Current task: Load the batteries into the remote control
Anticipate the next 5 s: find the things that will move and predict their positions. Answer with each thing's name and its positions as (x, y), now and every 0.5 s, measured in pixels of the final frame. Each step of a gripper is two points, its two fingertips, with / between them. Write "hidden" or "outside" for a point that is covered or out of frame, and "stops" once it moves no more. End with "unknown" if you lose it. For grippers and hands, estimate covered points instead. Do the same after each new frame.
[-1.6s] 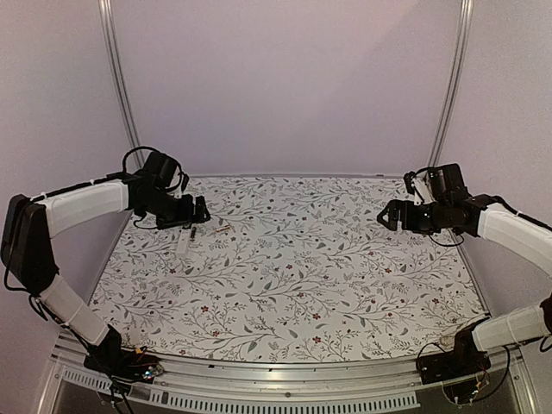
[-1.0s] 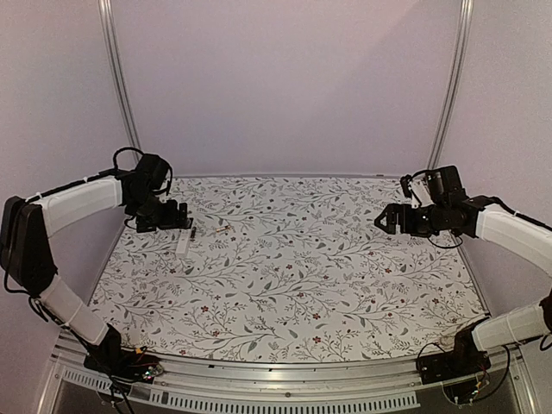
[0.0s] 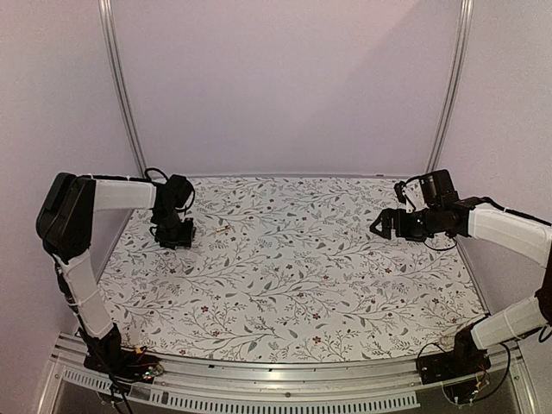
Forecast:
white remote control: (184, 237) (212, 217) (240, 197) (274, 195) (317, 222) (327, 236) (329, 240) (331, 234) (331, 224) (331, 222) (312, 222)
white battery cover: hidden hidden hidden (277, 197) (319, 224) (329, 238) (330, 242) (332, 235) (332, 225) (332, 223) (312, 223)
robot's left gripper: (175, 247)/(189, 247) (171, 247)/(180, 247) (185, 216)/(194, 216) (272, 210)/(276, 213) (304, 240)/(306, 244) (307, 250)/(308, 254) (307, 254)/(307, 258) (289, 230)/(298, 252) (295, 213)/(309, 247) (311, 229)/(316, 243) (297, 242)/(300, 250)
robot's right gripper: (371, 228)/(396, 232) (371, 229)/(396, 233) (367, 228)/(391, 232) (360, 205)/(370, 209) (354, 215)/(354, 215) (349, 230)/(348, 230) (349, 233)/(348, 232) (347, 227)/(348, 228) (346, 216)/(349, 220) (345, 217)/(349, 222) (351, 216)/(357, 222)

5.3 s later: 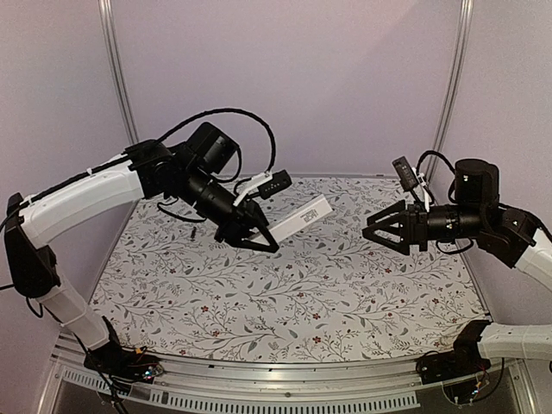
white remote control: (290, 223) (278, 262) (285, 289) (291, 307) (292, 306) (296, 307) (296, 307) (296, 306) (304, 288) (327, 248) (323, 228)
white battery cover: (290, 223) (278, 262) (285, 289) (291, 307) (292, 306) (296, 307) (296, 307) (296, 306) (304, 287) (327, 246) (323, 227)
robot's left gripper: (277, 244)/(277, 249) (262, 287)/(259, 288) (267, 323)/(261, 323) (267, 333)/(260, 332) (269, 333)/(261, 332) (272, 334)/(263, 333) (271, 334)/(262, 333) (272, 334)/(263, 332) (273, 275)/(253, 274) (243, 196)/(255, 191) (290, 216)/(294, 212)
robot's right gripper: (364, 233)/(367, 222) (355, 284)/(353, 249) (351, 303)/(339, 257) (334, 322)/(322, 285) (331, 326)/(319, 290) (327, 320)/(317, 289) (326, 317)/(317, 290) (325, 311)/(318, 290) (329, 299)/(326, 280) (347, 256)/(353, 240) (339, 245)/(346, 230)

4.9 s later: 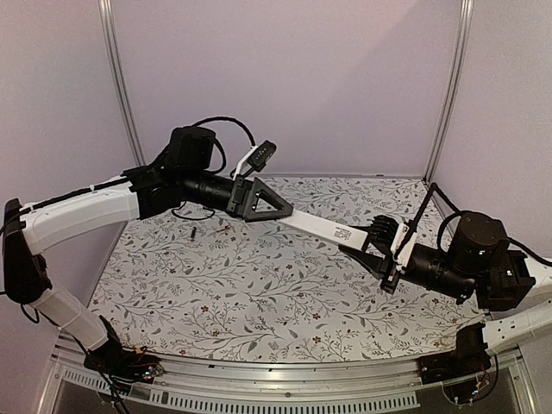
white remote control: (323, 229) (326, 226) (330, 223) (332, 227) (332, 224) (333, 225) (341, 231) (349, 239) (346, 248) (336, 264) (320, 277)
white battery cover: (323, 228) (326, 225) (330, 222) (332, 226) (331, 223) (324, 207) (307, 179) (296, 211) (293, 246) (292, 262) (292, 262)
robot's left gripper: (287, 214)/(291, 210) (295, 215)/(295, 213) (295, 212)/(294, 208) (292, 214)/(293, 212) (291, 210)/(291, 210) (280, 190)/(280, 190) (263, 171)/(263, 171) (271, 228)/(271, 228) (263, 252)/(268, 248) (242, 217)/(259, 215) (245, 230)/(247, 263)
robot's right gripper: (340, 245)/(347, 230) (341, 243)/(348, 228) (347, 241)/(354, 225) (347, 244)/(354, 229) (348, 244)/(355, 229) (350, 244)/(357, 229) (355, 246)/(362, 232) (365, 258)/(371, 244) (363, 263)/(369, 249) (356, 276)/(360, 261) (341, 284)/(343, 267)

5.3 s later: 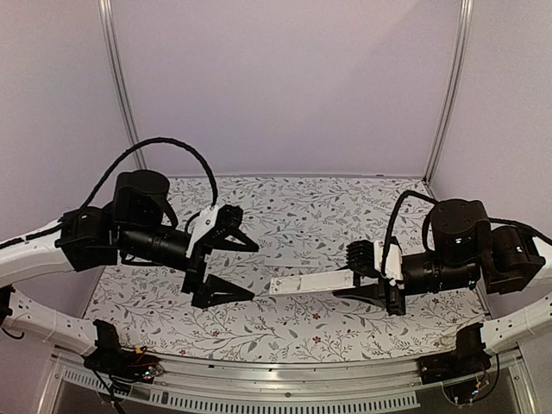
white remote control: (312, 283) (310, 284) (309, 275) (310, 253) (307, 222) (308, 213) (311, 215) (321, 216) (330, 222) (324, 233) (325, 236)
robot's left gripper: (258, 250)/(254, 297) (282, 270)/(280, 303) (284, 277)/(283, 304) (287, 270)/(288, 284) (284, 236)/(291, 246) (288, 230)/(296, 240) (290, 233)/(299, 243) (268, 214)/(292, 235) (197, 191)/(221, 193) (199, 205)/(218, 211) (176, 212)/(187, 213)
robot's right gripper: (334, 291)/(335, 274) (331, 293)/(331, 276) (330, 292)/(331, 275) (329, 283)/(338, 239) (339, 206)/(363, 200) (327, 196)/(342, 203) (326, 190)/(331, 195) (341, 188)/(344, 192) (341, 203)/(345, 206) (332, 209)/(334, 212) (332, 211)/(333, 213)

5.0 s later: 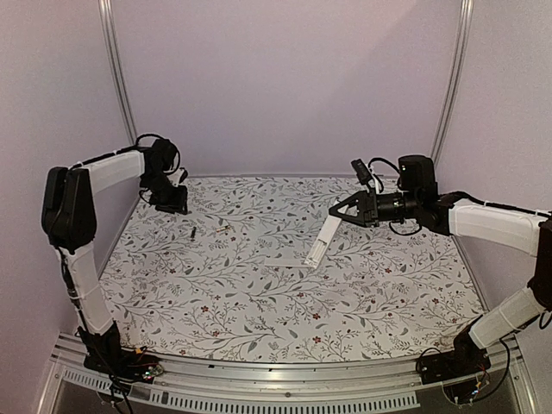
white remote control: (325, 236) (325, 236) (325, 236) (325, 236) (326, 237) (329, 238) (331, 235) (332, 236) (334, 237) (337, 240) (338, 241)
small gold battery: (223, 229) (223, 229) (223, 229) hidden hidden (225, 255) (233, 264) (236, 268) (237, 269) (239, 270) hidden
robot's left gripper: (176, 212)/(187, 213) (196, 222)/(206, 224) (216, 217)/(230, 221) (221, 224)/(230, 229) (228, 233)/(232, 235) (228, 250)/(229, 250) (236, 262)/(238, 262) (235, 268)/(244, 264) (226, 225)/(260, 224) (240, 223)/(250, 253) (243, 256)/(240, 279)
robot's right gripper: (332, 211)/(333, 213) (331, 212)/(333, 213) (331, 212)/(333, 214) (331, 212)/(333, 214) (331, 213)/(333, 214) (335, 213)/(336, 215) (339, 211)/(340, 213) (339, 211)/(340, 213) (342, 211)/(343, 213) (345, 213)/(347, 215) (345, 215)/(346, 216)

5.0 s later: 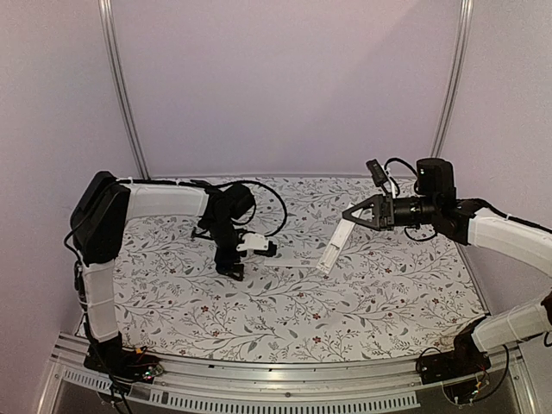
white remote control: (338, 241) (339, 241) (340, 242) (341, 243) (341, 243) (341, 242) (341, 242) (341, 239) (330, 245) (309, 247) (305, 244)
small gold battery: hidden hidden (244, 271) hidden hidden (253, 268) (249, 266) (253, 247) (253, 194) (281, 224) (297, 242)
robot's left gripper: (243, 257)/(240, 280) (240, 262)/(237, 276) (242, 264)/(241, 274) (248, 268)/(246, 277) (248, 268)/(248, 273) (247, 262)/(248, 270) (244, 261)/(245, 268) (249, 251)/(249, 252) (249, 195)/(251, 196) (280, 225)/(282, 227) (294, 243)/(295, 245)
robot's right gripper: (345, 215)/(346, 216) (347, 215)/(348, 216) (347, 216)/(348, 217) (347, 217)/(349, 219) (347, 218)/(349, 219) (348, 217)/(349, 218) (348, 217)/(349, 218) (348, 215)/(350, 217) (336, 221)/(339, 224) (312, 226)/(316, 229) (310, 224)/(313, 227)

